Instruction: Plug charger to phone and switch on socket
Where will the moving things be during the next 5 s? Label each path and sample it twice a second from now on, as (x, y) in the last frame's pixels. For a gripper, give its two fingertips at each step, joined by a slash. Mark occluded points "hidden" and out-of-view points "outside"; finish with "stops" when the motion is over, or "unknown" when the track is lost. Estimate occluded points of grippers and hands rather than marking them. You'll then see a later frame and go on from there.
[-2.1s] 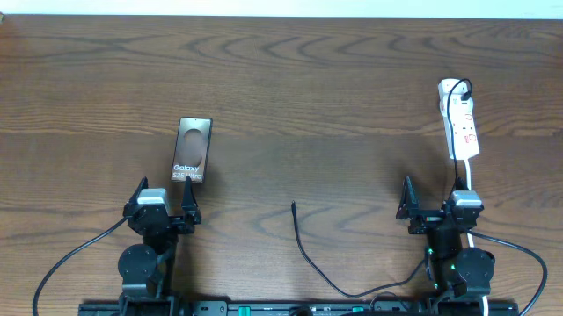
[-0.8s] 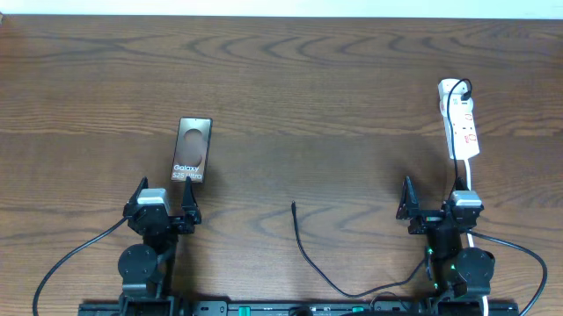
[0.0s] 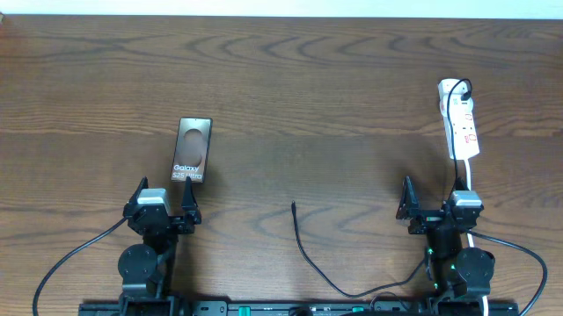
robot's left gripper: (151, 180)/(189, 180) (151, 180)/(189, 180) (137, 159)/(179, 158) (145, 106)/(185, 106) (154, 117)/(198, 118) (155, 121)/(199, 121) (169, 144)/(207, 144) (169, 145)/(208, 146) (170, 144)/(208, 145) (170, 142)/(209, 143) (171, 147)/(209, 148)

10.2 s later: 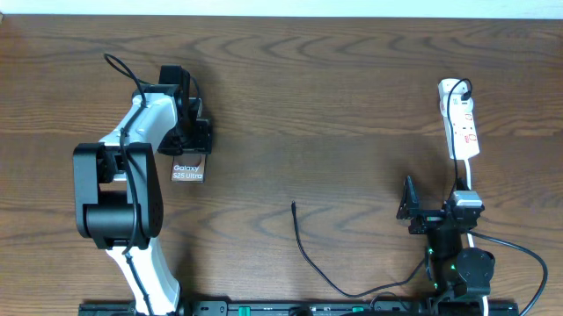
Galaxy smartphone: (191, 149) (188, 141) (183, 123) (203, 110) (207, 101) (203, 96) (200, 95) (198, 108) (197, 121) (193, 125) (188, 127)
robot's left gripper: (179, 150)/(206, 151) (179, 150)/(206, 151) (170, 121)/(200, 121) (187, 112)/(216, 105) (204, 112)/(211, 83) (205, 110)/(200, 73) (201, 109)/(194, 72) (197, 123)/(195, 87) (194, 137)/(198, 103) (190, 138)/(196, 105) (179, 141)/(184, 108)
robot's right gripper: (408, 179)/(455, 180) (408, 179)/(455, 180) (408, 179)/(455, 180) (408, 179)/(455, 180) (408, 179)/(455, 180) (408, 179)/(455, 180) (408, 179)/(455, 180) (409, 178)/(456, 180) (403, 179)/(447, 179) (370, 115)/(402, 102) (310, 100)/(314, 102)

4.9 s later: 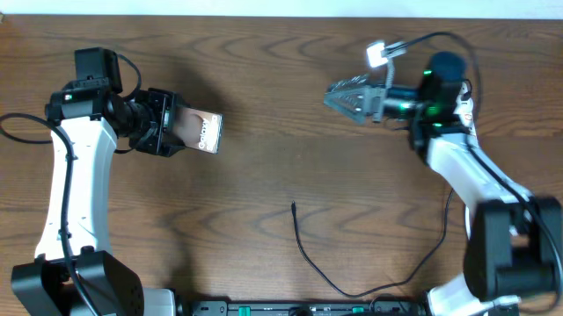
Galaxy smartphone: (188, 126) (188, 132) (186, 132) (199, 131) (213, 129) (226, 128) (231, 128) (234, 129) (234, 129) (234, 128) (250, 120)
robot's left gripper: (182, 140)/(188, 107) (181, 145)/(187, 113) (182, 145)/(185, 113) (196, 146)/(200, 114) (201, 145)/(206, 113) (219, 141)/(225, 109) (227, 141)/(233, 110) (230, 142)/(235, 110) (230, 142)/(235, 110) (230, 142)/(235, 110) (232, 145)/(241, 106)
robot's right gripper: (323, 97)/(326, 91) (262, 121)/(269, 123) (252, 121)/(258, 123) (241, 128)/(248, 129) (233, 133)/(240, 134) (232, 134)/(239, 134) (233, 132)/(239, 133) (233, 132)/(237, 133) (235, 132)/(236, 132) (236, 132)/(236, 132) (243, 128)/(243, 128)

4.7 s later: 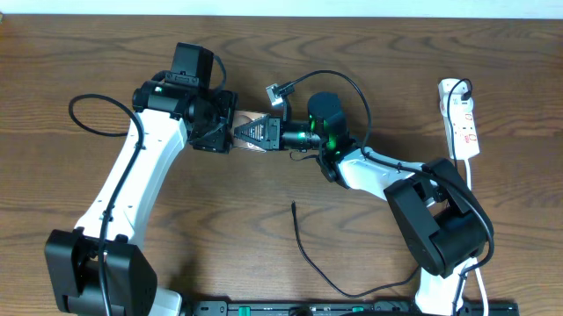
Galaxy smartphone: (234, 128) (262, 114) (276, 97) (263, 81) (246, 75) (245, 75) (243, 74) (235, 77) (235, 77) (235, 78) (233, 84)
robot's left gripper: (229, 144)/(236, 109) (228, 140)/(237, 101) (216, 108)/(232, 74) (221, 89)/(235, 57) (218, 81)/(229, 48) (219, 74)/(227, 41) (217, 70)/(228, 39) (218, 72)/(229, 46) (219, 63)/(228, 37) (221, 69)/(225, 45) (223, 73)/(228, 49)
robot's right gripper: (236, 132)/(236, 132) (260, 120)/(260, 120) (285, 103)/(285, 104) (272, 77)/(272, 78) (246, 80)/(246, 80) (249, 74)/(249, 75) (248, 77)/(248, 78) (241, 81)/(241, 82) (240, 81)/(240, 82) (240, 81)/(240, 82) (238, 89)/(238, 90)

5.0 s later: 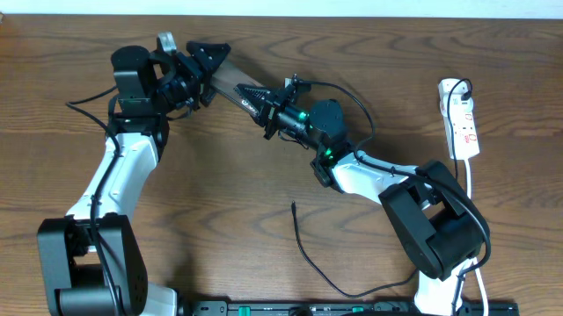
Galaxy smartphone: (233, 84) (232, 87) (232, 87) (231, 88) (231, 87) (231, 86) (231, 86) (229, 85) (182, 82) (144, 98) (146, 104)
robot's left gripper: (223, 73)/(228, 49) (223, 76)/(228, 52) (223, 74)/(227, 53) (223, 73)/(227, 54) (223, 70)/(225, 57) (223, 65)/(223, 63) (223, 65)/(223, 64) (220, 64)/(221, 63) (166, 63)/(165, 62) (136, 73)/(136, 72) (139, 77)/(139, 76)
robot's right gripper: (238, 89)/(238, 90) (237, 91)/(237, 92) (237, 92)/(236, 93) (235, 94)/(235, 94) (235, 93)/(235, 94) (235, 91)/(235, 91) (235, 91)/(235, 92) (236, 75)/(229, 110) (250, 69)/(243, 104) (252, 98)/(260, 121) (270, 124)/(301, 138)

